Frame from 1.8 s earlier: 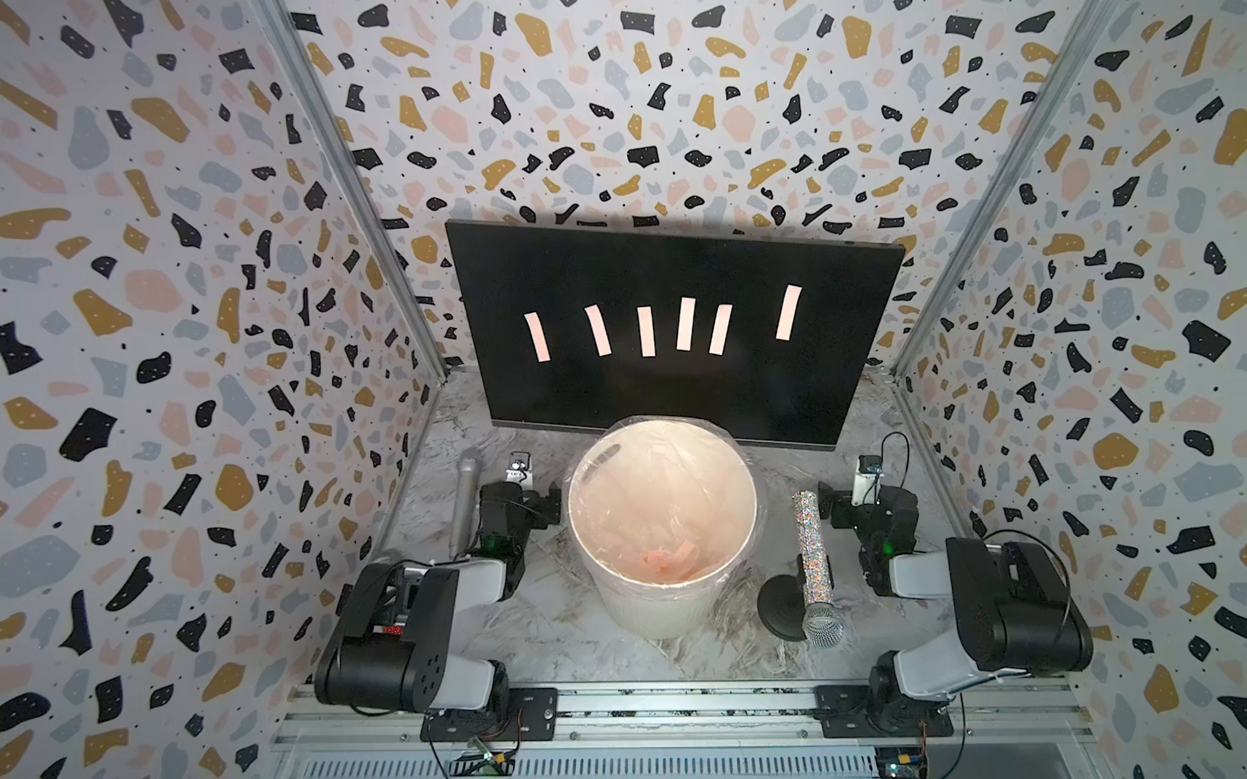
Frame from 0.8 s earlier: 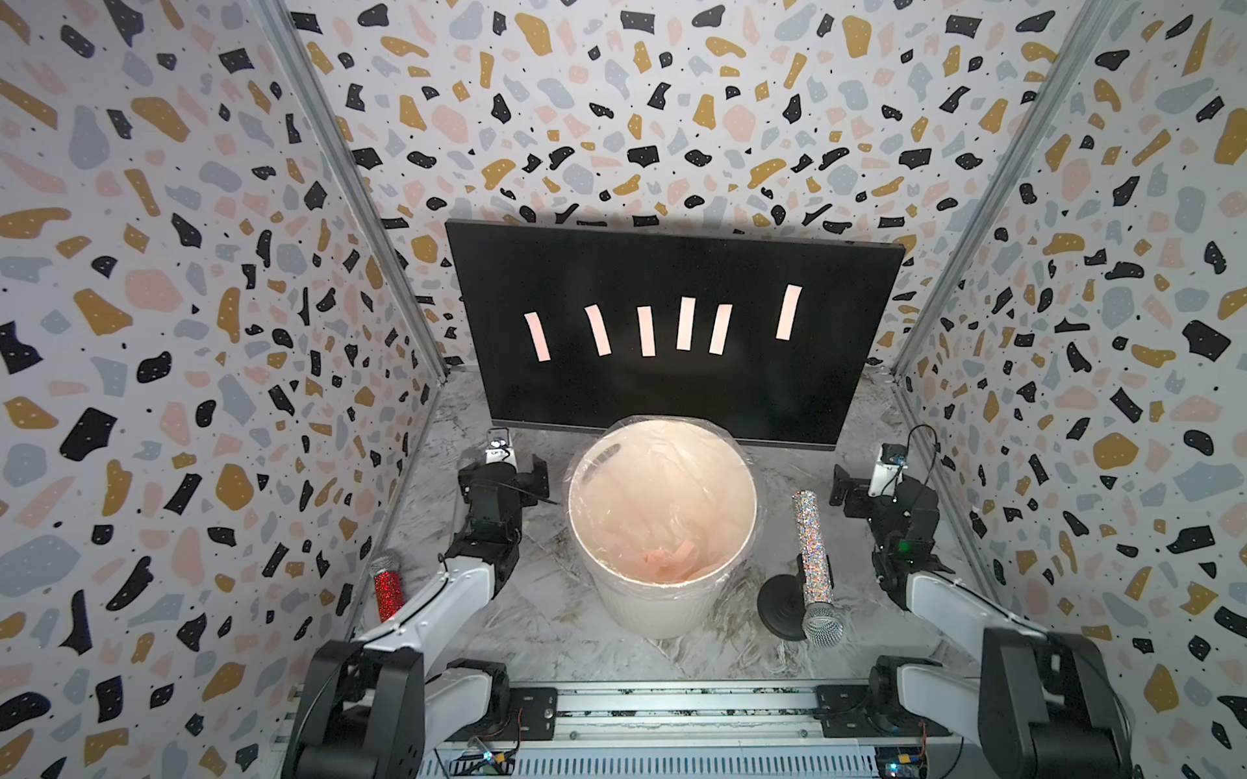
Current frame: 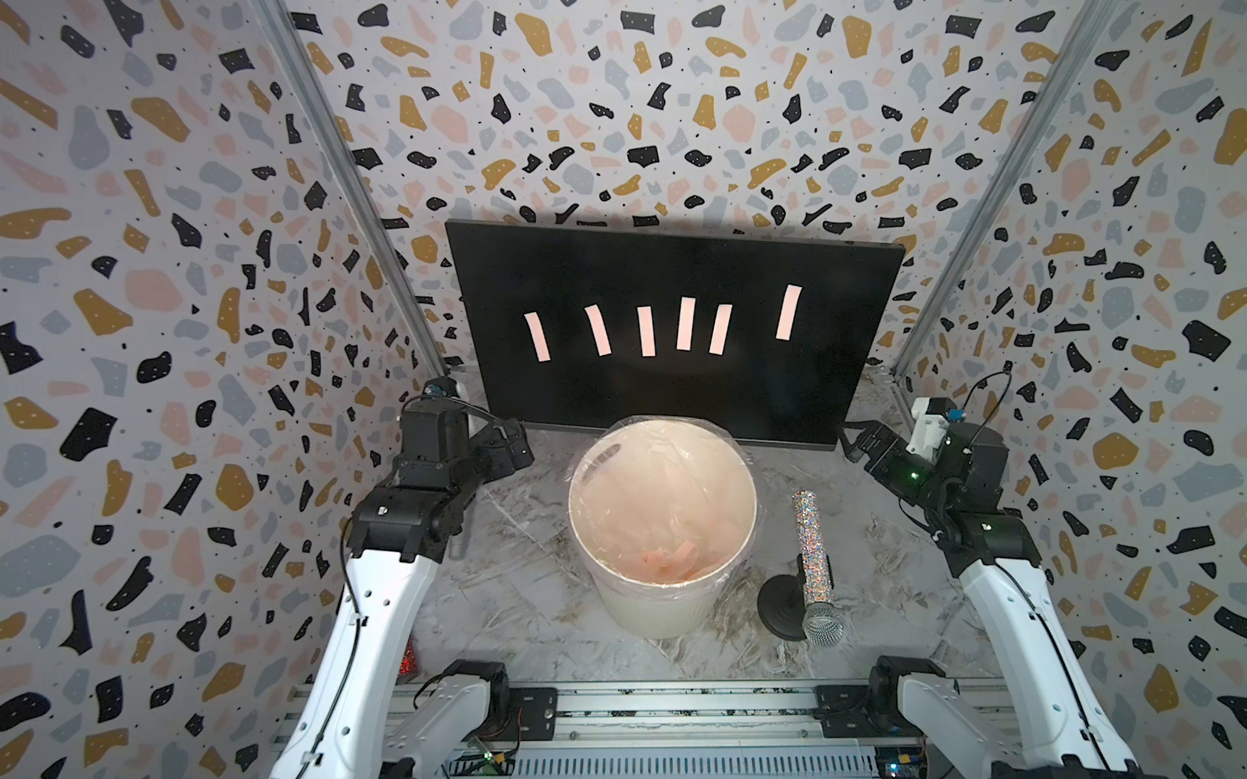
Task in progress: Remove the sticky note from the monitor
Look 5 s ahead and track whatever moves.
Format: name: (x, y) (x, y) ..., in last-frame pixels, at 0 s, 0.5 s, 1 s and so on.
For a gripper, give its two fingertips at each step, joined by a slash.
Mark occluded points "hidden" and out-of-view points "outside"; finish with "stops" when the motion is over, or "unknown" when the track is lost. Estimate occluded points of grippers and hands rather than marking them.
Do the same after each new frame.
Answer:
pink sticky note: (787, 312) (787, 312) (787, 312) (787, 312) (787, 312) (787, 311) (788, 313) (783, 327) (744, 368) (690, 432) (666, 483)
left gripper: (520, 421)/(479, 409) (551, 419)/(518, 403) (569, 407)/(537, 395) (577, 403)/(544, 391) stops
right gripper: (844, 427)/(859, 450) (834, 378)/(851, 401) (805, 343)/(824, 367) (783, 327)/(799, 347) (779, 322)/(789, 339) (778, 322)/(782, 332) (780, 328)/(782, 332) (775, 341)/(777, 345) (740, 382)/(741, 386) (693, 447)/(695, 450) (672, 497)/(674, 500)

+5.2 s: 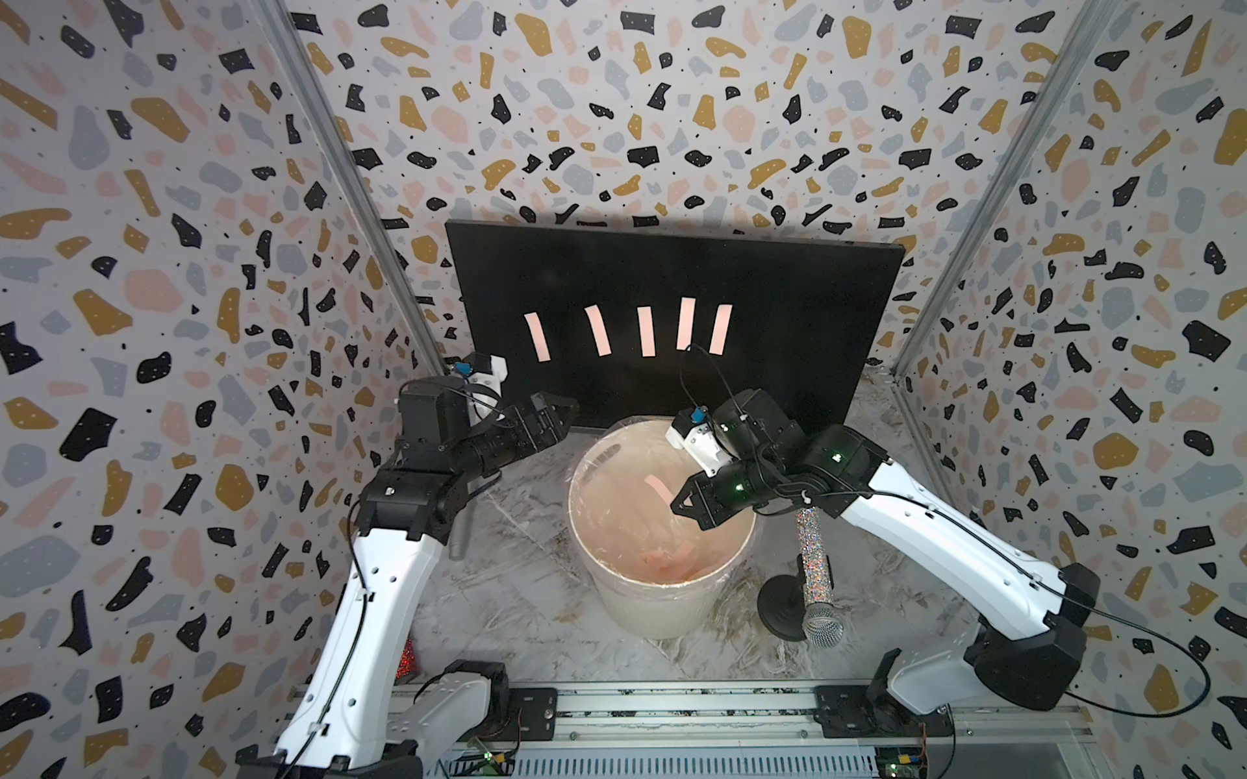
pink sticky note: (664, 493) (661, 541) stops
right gripper: (670, 506)/(672, 510) (664, 512)/(678, 522) (663, 496)/(695, 521) (675, 453)/(711, 491) (694, 399)/(722, 437) (704, 371)/(729, 403) (711, 353)/(731, 382) (711, 347)/(729, 374) (711, 341)/(725, 365) (711, 339)/(720, 356) (711, 341)/(713, 347)

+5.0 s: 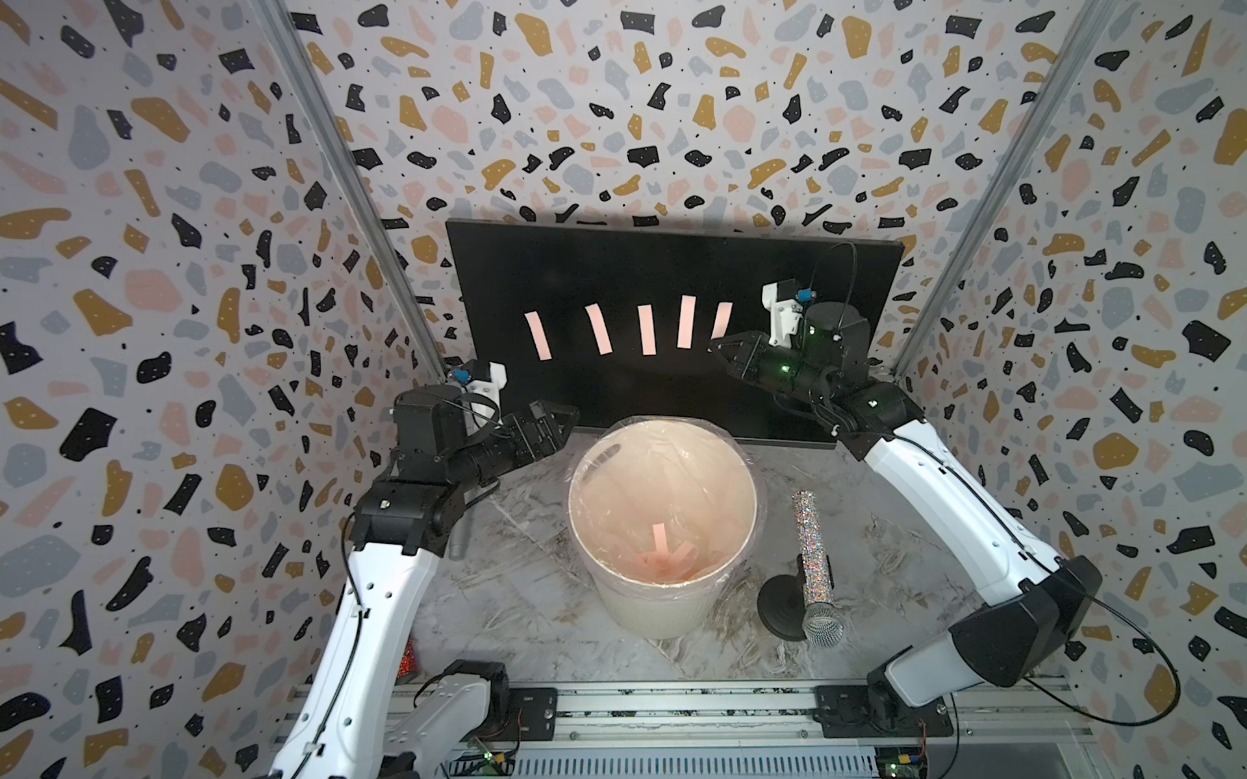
pink sticky note: (721, 325) (719, 329) (721, 345) (730, 361) (720, 376) (699, 403) (678, 451) (662, 503) (672, 559) stops
right gripper: (711, 341)/(713, 347) (711, 345)/(713, 349) (711, 360)/(713, 364) (720, 377)/(722, 381) (710, 393)/(712, 397) (693, 422)/(695, 426) (678, 472)/(680, 476) (668, 508)/(671, 513) (663, 505)/(681, 520) (659, 480)/(700, 512) (679, 430)/(716, 467)

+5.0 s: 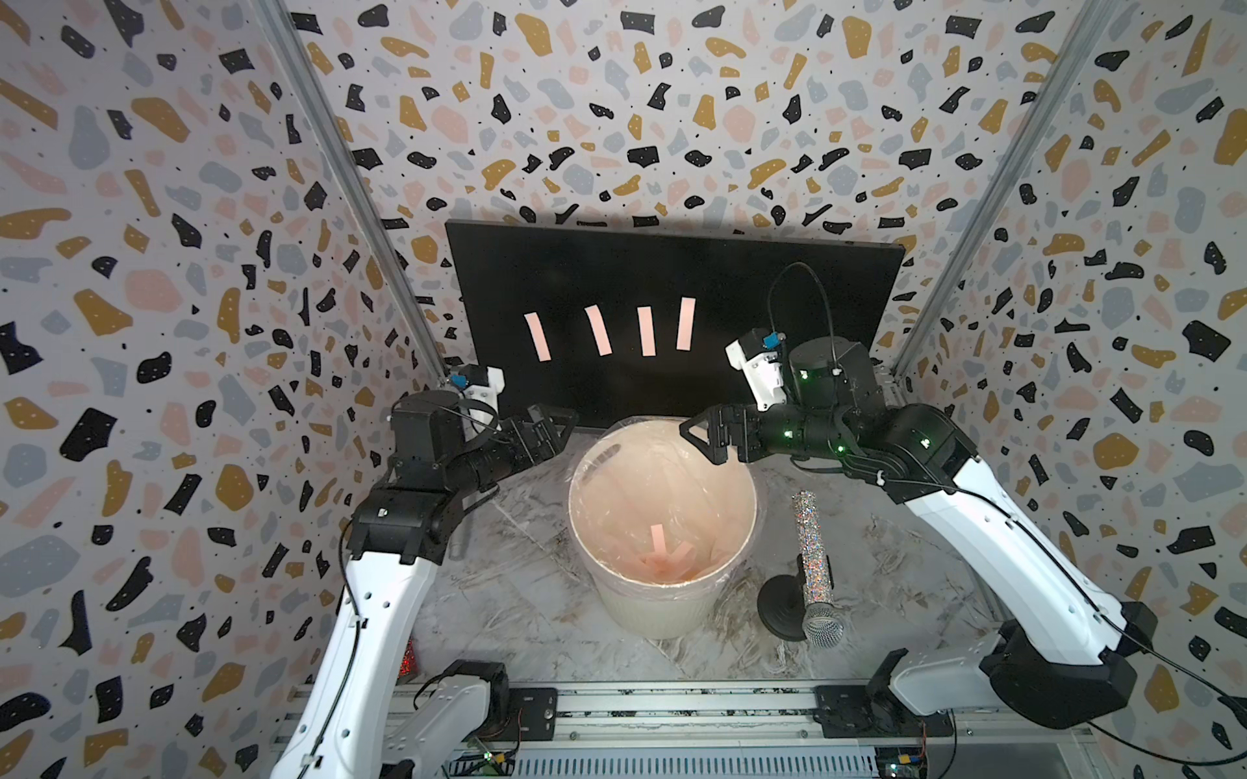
pink sticky note: (686, 323) (686, 323) (686, 323) (686, 323) (686, 323) (686, 322) (685, 321) (683, 323) (681, 330) (685, 352) (687, 377)
right gripper: (680, 427)/(717, 464) (677, 401)/(708, 433) (676, 372)/(702, 403) (674, 351)/(696, 381) (674, 339)/(692, 364) (674, 336)/(683, 351) (674, 335)/(677, 343) (674, 337)/(676, 342) (673, 346)/(675, 350) (677, 367)/(679, 371) (681, 391)/(683, 396)

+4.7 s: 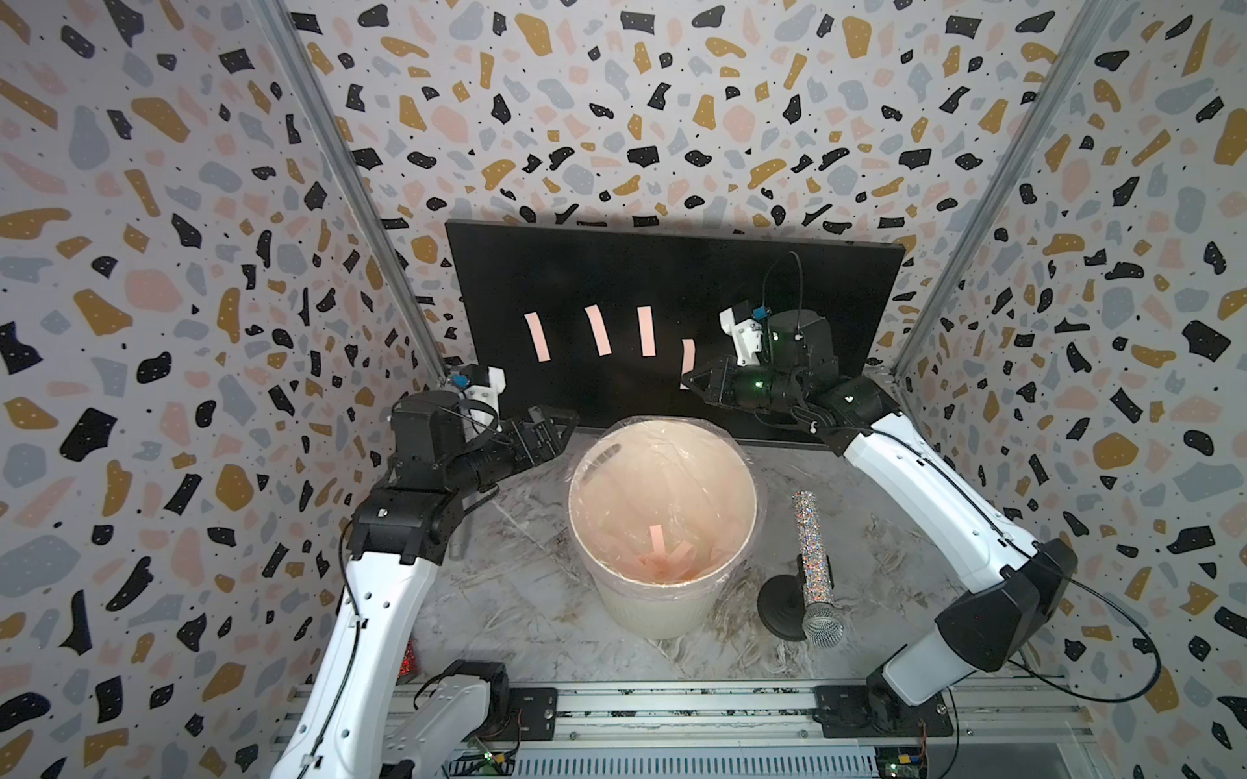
pink sticky note: (688, 362) (687, 386) (681, 423) (671, 467) (664, 504) (670, 559) stops
right gripper: (680, 376)/(682, 382) (681, 401)/(683, 406) (679, 438)/(681, 442) (672, 482)/(674, 486) (664, 506)/(668, 511) (661, 510)/(675, 523) (654, 484)/(680, 510) (647, 443)/(679, 478) (642, 396)/(671, 430) (640, 375)/(664, 406) (638, 357)/(659, 387)

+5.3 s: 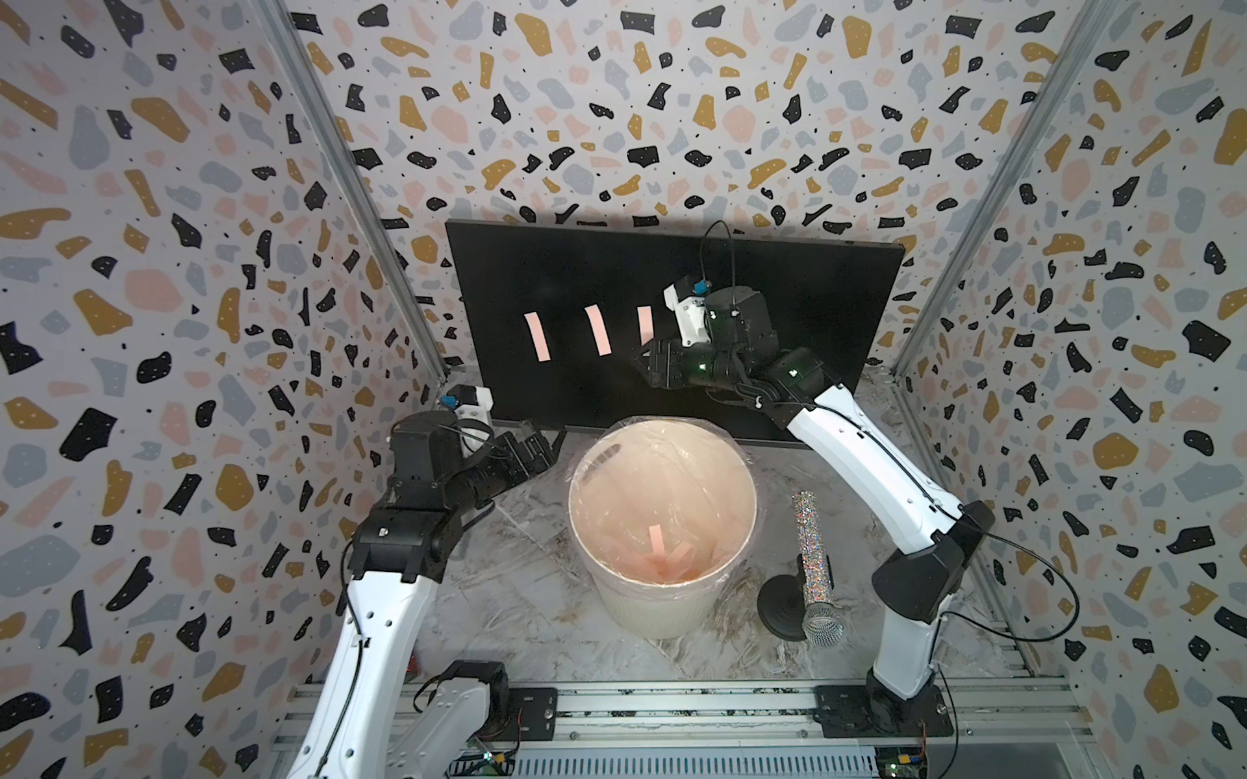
pink sticky note: (645, 331) (645, 331) (645, 329) (645, 329) (650, 337) (660, 351) (659, 403) (669, 458) (672, 487) (675, 542) (676, 557)
left gripper: (565, 432)/(528, 423) (565, 432)/(528, 423) (565, 432)/(528, 423) (565, 432)/(528, 423) (565, 432)/(528, 423) (565, 432)/(528, 423) (565, 432)/(528, 423) (565, 432)/(528, 423) (561, 431)/(524, 419) (551, 408)/(510, 399) (536, 389)/(495, 386)
right gripper: (637, 351)/(657, 382) (639, 345)/(651, 367) (639, 343)/(643, 352) (639, 343)/(643, 349) (645, 349)/(648, 355) (654, 365)/(656, 371) (655, 419)/(657, 425) (667, 472)/(669, 478) (674, 502)/(676, 508) (676, 510)/(693, 533) (674, 514)/(705, 553)

